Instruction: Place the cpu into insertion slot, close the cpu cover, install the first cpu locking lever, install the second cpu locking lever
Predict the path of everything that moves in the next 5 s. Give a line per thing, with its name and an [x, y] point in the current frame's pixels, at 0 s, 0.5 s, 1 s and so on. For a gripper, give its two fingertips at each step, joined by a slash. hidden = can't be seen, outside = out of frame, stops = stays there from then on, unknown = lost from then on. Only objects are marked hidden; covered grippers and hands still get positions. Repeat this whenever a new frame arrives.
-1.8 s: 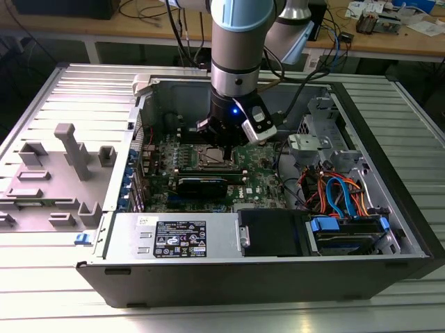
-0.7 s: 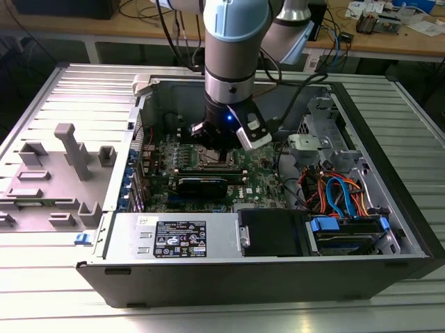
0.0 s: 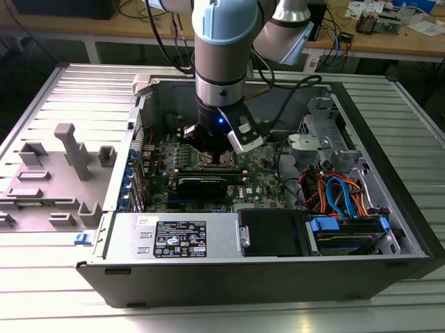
gripper: [216, 160]/[216, 160] [216, 160]/[216, 160] [216, 160]/[216, 160] [216, 160]/[215, 160] [213, 162]/[212, 162] [209, 164]/[208, 164] [208, 165]/[208, 165] [208, 166]/[208, 166] [207, 166]/[207, 166] stops

